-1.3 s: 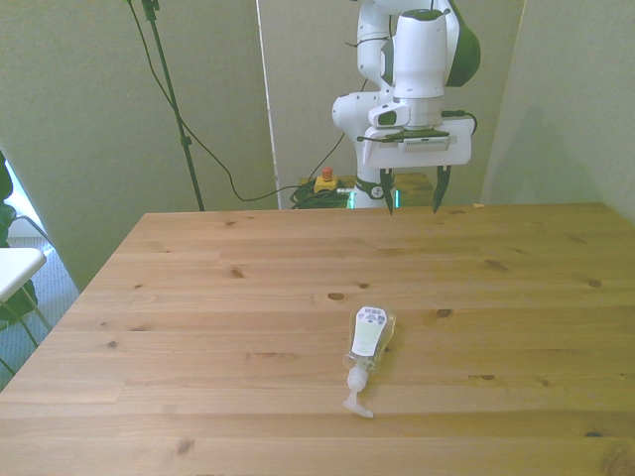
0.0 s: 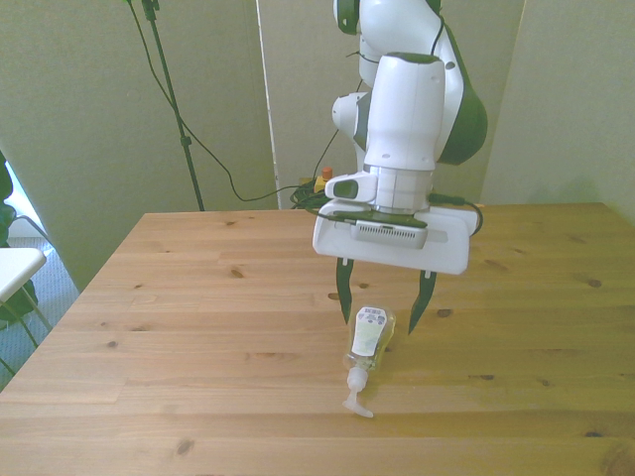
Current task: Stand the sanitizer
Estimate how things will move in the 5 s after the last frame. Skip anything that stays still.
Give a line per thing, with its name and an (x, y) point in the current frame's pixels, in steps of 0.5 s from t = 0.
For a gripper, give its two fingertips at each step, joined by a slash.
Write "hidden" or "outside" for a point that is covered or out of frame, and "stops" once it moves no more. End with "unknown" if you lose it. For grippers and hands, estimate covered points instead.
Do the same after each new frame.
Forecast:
clear sanitizer pump bottle: (367, 349) (367, 349) (367, 349) (366, 349) (362, 349) (369, 348) (399, 334) (405, 329) (411, 323) (417, 317) (416, 316)
robot gripper: (347, 324)/(409, 334) (333, 359)/(394, 373) (321, 388)/(381, 405) (322, 394)/(372, 408) (328, 398)/(355, 403) (340, 397)/(357, 402) (374, 361)/(395, 362) (387, 336)/(406, 338) (400, 311)/(418, 314) (413, 287)/(430, 290) (402, 287)/(434, 292)

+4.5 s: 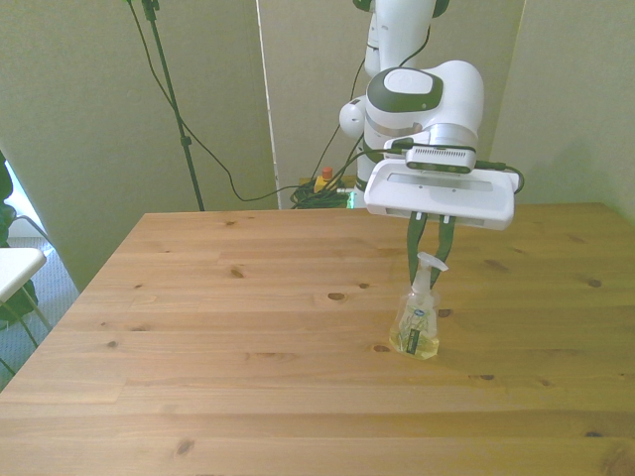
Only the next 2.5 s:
robot gripper: (413, 287)/(430, 290) (402, 287)/(434, 292) (391, 287)/(439, 295) (394, 274)/(441, 278) (397, 261)/(443, 261) (400, 248)/(446, 244)

